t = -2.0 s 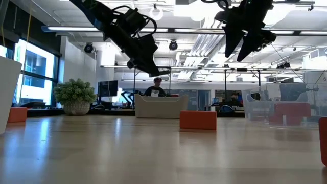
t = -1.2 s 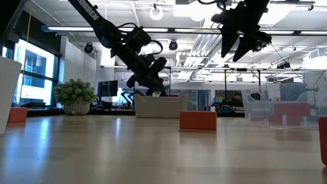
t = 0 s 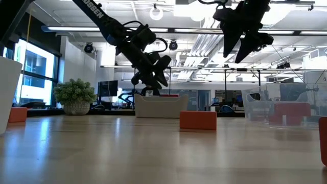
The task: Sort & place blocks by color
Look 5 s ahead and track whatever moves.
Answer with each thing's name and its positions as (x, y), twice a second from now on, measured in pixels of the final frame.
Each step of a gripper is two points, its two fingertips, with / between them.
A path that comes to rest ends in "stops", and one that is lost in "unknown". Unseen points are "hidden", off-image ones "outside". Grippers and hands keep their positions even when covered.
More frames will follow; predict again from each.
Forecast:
robot's left gripper: (160, 86)/(165, 84) (163, 68)/(168, 65) (160, 37)/(164, 33) (150, 32)/(151, 26) (150, 24)/(151, 17) (152, 22)/(154, 13) (152, 22)/(154, 13) (152, 22)/(155, 13) (152, 22)/(155, 12) (151, 21)/(155, 10) (150, 25)/(154, 14)
robot's right gripper: (225, 59)/(236, 64) (242, 52)/(251, 60) (285, 31)/(288, 46) outside outside outside outside outside outside outside outside

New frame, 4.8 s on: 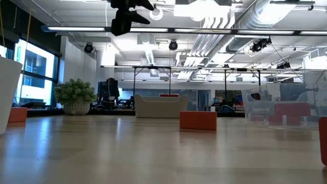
red block: hidden (244, 49) (196, 44) (185, 43) (175, 42) (174, 42) (174, 43) (168, 44) (134, 39) (82, 26) hidden
robot's left gripper: (151, 24)/(154, 13) (149, 28)/(153, 18) (148, 31)/(153, 22) (147, 34)/(153, 25) (159, 39)/(165, 30) (168, 47)/(173, 38) (170, 45)/(172, 42) (170, 44)/(171, 43) (136, 39)/(138, 37) (74, 26)/(74, 24) outside
robot's right gripper: outside (253, 54)/(256, 59) (199, 51)/(202, 52) (181, 46)/(182, 46) (178, 49)/(179, 48) (177, 48)/(178, 48) (177, 49)/(178, 48) (176, 49)/(177, 48) (176, 46)/(179, 46) (172, 42)/(178, 46) (165, 37)/(175, 44)

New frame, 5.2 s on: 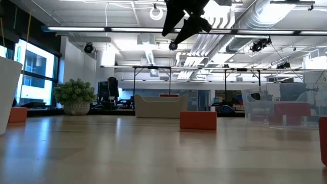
orange block: (198, 121) (198, 121) (198, 121) (198, 121) (198, 121) (198, 121) (198, 121) (199, 120) (203, 119) (209, 91) (224, 63)
robot's left gripper: outside outside outside outside outside outside (14, 49)/(3, 41) (67, 45)/(68, 39) (82, 46)/(85, 42) (86, 49)/(90, 45) (91, 49)/(96, 45)
robot's right gripper: (164, 36)/(175, 44) (163, 36)/(175, 44) (164, 38)/(176, 46) (166, 52)/(179, 61) (185, 61)/(195, 69) (191, 87)/(198, 92) (196, 106)/(202, 109) (201, 122)/(206, 123) (208, 123)/(210, 123) (212, 96)/(212, 96) (224, 64)/(224, 62)

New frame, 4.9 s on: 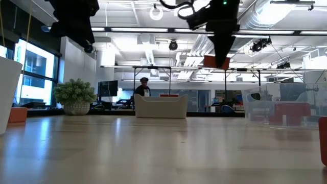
orange block: (217, 62) (252, 67) (270, 87) (274, 94) (281, 96) (280, 104) (275, 117) stops
orange block: (292, 109) (292, 109) (292, 109) (292, 109) (297, 113) (299, 117) stops
robot's left gripper: (90, 49)/(95, 45) (92, 50)/(98, 45) (96, 49)/(101, 45) (95, 50)/(101, 46) (95, 50)/(101, 46) (95, 50)/(101, 46) (93, 51)/(99, 45) (75, 57)/(88, 51) (39, 83)/(56, 82) (21, 96)/(39, 96) (10, 104)/(27, 107)
robot's right gripper: (218, 68)/(219, 67) (253, 72)/(255, 71) (270, 90)/(274, 92) (274, 98)/(278, 100) (284, 100)/(288, 102) (283, 100)/(286, 102) (277, 97)/(283, 100) (259, 79)/(265, 84) (254, 75)/(260, 80) (252, 74)/(258, 79) (249, 74)/(256, 79)

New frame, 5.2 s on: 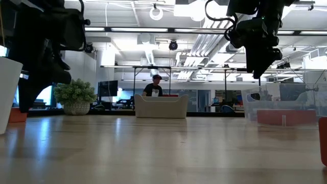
orange block: (16, 114) (16, 114) (36, 110) (102, 68) (142, 36) (153, 15) (157, 14) (161, 13) (165, 11) (167, 12) (169, 13)
robot's left gripper: (11, 109)/(28, 113) (11, 114)/(22, 118) (35, 111)/(41, 112) (109, 75)/(114, 70) (142, 44)/(145, 36) (153, 23)/(154, 15) (156, 15)/(157, 7) (161, 17)/(162, 9) (165, 19)/(165, 11) (169, 18)/(169, 9) (168, 19)/(169, 10)
robot's right gripper: (249, 74)/(256, 79) (249, 74)/(256, 79) (248, 73)/(254, 79) (224, 56)/(228, 67) (199, 35)/(203, 48) (181, 13)/(184, 25) (176, 1)/(177, 9) (169, 2)/(170, 10) (167, 6)/(168, 14) (168, 9)/(169, 16) (168, 11)/(169, 15)

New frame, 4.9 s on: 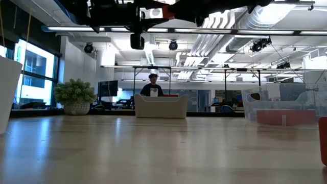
orange block: (169, 12) (170, 16) (173, 29) (212, 44) (251, 60) (279, 74) (290, 86) (302, 99) (308, 107) (310, 113) (312, 118)
robot's left gripper: (169, 19)/(169, 10) (168, 22)/(169, 8) (164, 35)/(165, 20) (161, 38)/(162, 24) (159, 46)/(160, 32) (157, 49)/(159, 36) stops
robot's right gripper: (168, 11)/(169, 15) (169, 16)/(170, 20) (173, 28)/(175, 32) (189, 46)/(192, 50) (232, 60)/(236, 64) (293, 71)/(297, 73) (300, 82)/(306, 81) (307, 96)/(313, 94) (304, 104)/(311, 101) (309, 102)/(318, 97) (276, 77)/(286, 75)

